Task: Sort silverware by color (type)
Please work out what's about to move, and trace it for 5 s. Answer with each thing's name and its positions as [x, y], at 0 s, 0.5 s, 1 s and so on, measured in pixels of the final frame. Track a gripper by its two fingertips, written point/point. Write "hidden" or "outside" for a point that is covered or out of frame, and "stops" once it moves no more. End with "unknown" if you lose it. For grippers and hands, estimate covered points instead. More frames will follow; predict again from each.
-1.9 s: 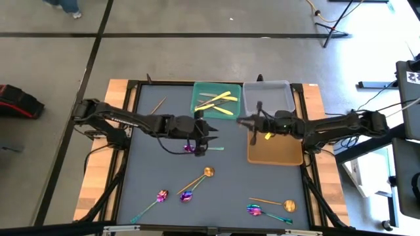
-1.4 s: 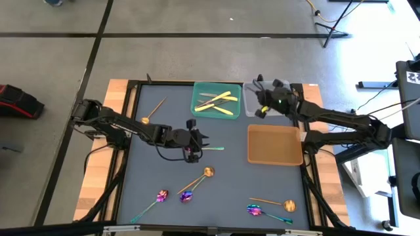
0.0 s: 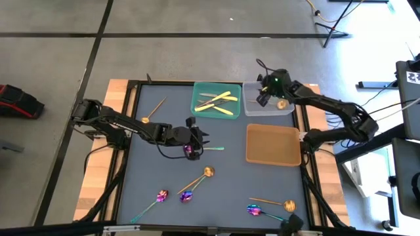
gold spoon: [153, 111] [153, 111] [153, 111] [153, 111] [153, 111] [153, 111] [154, 112] [161, 111] [174, 117] [189, 124] [201, 129]
robot's left gripper: [209, 135]/[210, 141] [200, 115]/[204, 121] [174, 99]/[179, 103] [161, 101]/[167, 104] [157, 107]/[162, 109] [155, 110]/[160, 112] [158, 111]/[159, 111] [165, 105]/[166, 106] [180, 109]/[181, 109] [194, 122]/[195, 123] [203, 125]/[203, 126]
robot's right gripper: [258, 90]/[263, 84] [235, 108]/[236, 101] [232, 137]/[231, 131] [232, 142]/[231, 135] [233, 142]/[231, 135] [233, 142]/[231, 135] [233, 143]/[231, 136] [231, 137]/[231, 129] [230, 136]/[231, 123] stops

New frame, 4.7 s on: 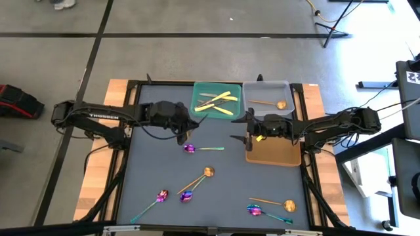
gold spoon: [196, 126] [205, 130] [213, 134] [216, 133] [217, 134] [217, 136] hidden hidden hidden [264, 91] [266, 91]
robot's left gripper: [199, 125]/[199, 126] [209, 127]/[209, 128] [218, 131]/[218, 132] [220, 129]/[220, 131] [220, 131]/[220, 133] [220, 134]/[220, 135] [220, 133]/[220, 136] [207, 128]/[208, 134] [208, 132]/[209, 138] stops
robot's right gripper: [230, 135]/[231, 122] [229, 136]/[230, 123] [230, 140]/[229, 127] [228, 141]/[227, 128] [222, 138]/[222, 125] [213, 137]/[212, 130] [213, 137]/[213, 137] [223, 124]/[223, 124] [247, 98]/[247, 98] [258, 90]/[259, 90] [263, 88]/[263, 88]

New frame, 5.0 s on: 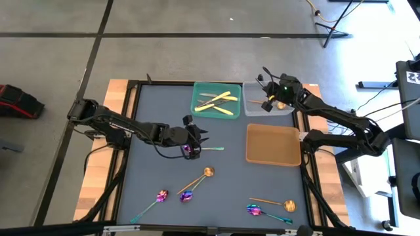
robot's left gripper: [208, 132]/[209, 138] [208, 132]/[209, 138] [208, 133]/[209, 138] [208, 133]/[209, 138] [208, 134]/[209, 139] [208, 140]/[209, 146] [209, 155]/[210, 160] [213, 171]/[214, 176] [209, 172]/[211, 176] [200, 174]/[202, 178] [198, 175]/[200, 180]
robot's right gripper: [263, 88]/[263, 88] [262, 90]/[262, 90] [263, 91]/[263, 91] [267, 94]/[267, 93] [266, 95]/[268, 93] [259, 93]/[264, 87] [235, 118]/[235, 111] [235, 161]/[231, 154] [243, 181]/[239, 174] [255, 188]/[251, 181] [251, 185]/[247, 177]

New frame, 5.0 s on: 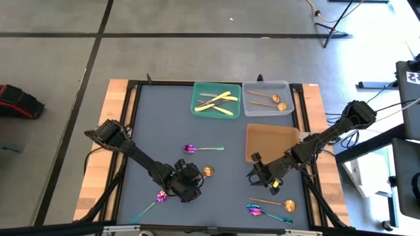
gold spoon: [198, 179] [198, 178] [202, 178] [211, 185] [217, 194] [218, 196] [219, 196] [219, 195] [221, 181] [223, 144] [230, 109]
robot's left gripper: [198, 175]/[200, 180] [199, 175]/[199, 176] [205, 177]/[205, 177] [212, 184]/[213, 185] [220, 193]/[220, 195] [220, 195]/[221, 196] [221, 194]/[222, 195] [222, 193]/[222, 195] [219, 183]/[221, 189] [205, 171]/[207, 177] [197, 154]/[198, 160]
robot's right gripper: [251, 185]/[247, 177] [250, 185]/[246, 178] [244, 185]/[241, 178] [239, 181]/[236, 166] [236, 182]/[233, 168] [236, 194]/[231, 179] [229, 196]/[225, 188] [227, 191]/[226, 190] [226, 178]/[226, 178] [227, 141]/[227, 141] [238, 102]/[238, 102]

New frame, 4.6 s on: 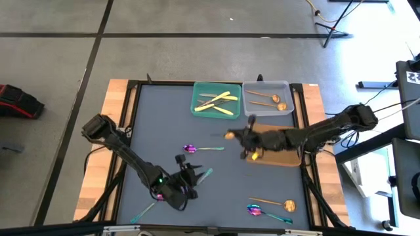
gold spoon: [224, 135] [231, 103] [239, 98] [247, 98] hidden hidden [264, 98] [261, 101] [258, 104] stops
robot's left gripper: [203, 166]/[205, 172] [197, 151]/[198, 157] [201, 145]/[200, 150] [201, 143]/[201, 148] [201, 144]/[201, 149] [201, 145]/[201, 150] [201, 150]/[200, 156] [200, 164]/[199, 169] [210, 180]/[209, 185] [216, 199]/[215, 205] [222, 205]/[221, 211]
robot's right gripper: [228, 132]/[228, 132] [240, 98]/[240, 98] [244, 90]/[244, 90] [246, 92]/[246, 92] [255, 84]/[255, 84] [273, 83]/[273, 83] [269, 86]/[270, 85] [259, 94]/[265, 87] [256, 137]/[257, 128] [269, 187]/[266, 178] [277, 206]/[274, 197]

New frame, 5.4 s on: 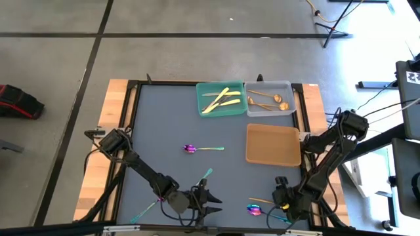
gold spoon: [276, 203] [275, 201] [274, 200] [269, 192] [260, 176] [255, 145] [258, 114] [264, 96] [268, 96] stops
robot's left gripper: [222, 203]/[222, 209] [222, 202]/[222, 208] [222, 201]/[222, 207] [223, 199]/[223, 206] [225, 199]/[224, 206] [226, 188]/[225, 194] [217, 168]/[216, 174] [212, 161]/[212, 167] [214, 153]/[214, 159] stops
robot's right gripper: [276, 207]/[274, 199] [272, 203]/[271, 197] [271, 200]/[271, 199] [268, 193]/[268, 193] [257, 179]/[257, 179] [249, 144]/[249, 144] [255, 112]/[255, 112] [263, 92]/[263, 92] [263, 84]/[263, 84] [260, 88]/[260, 88] [260, 88]/[265, 84]

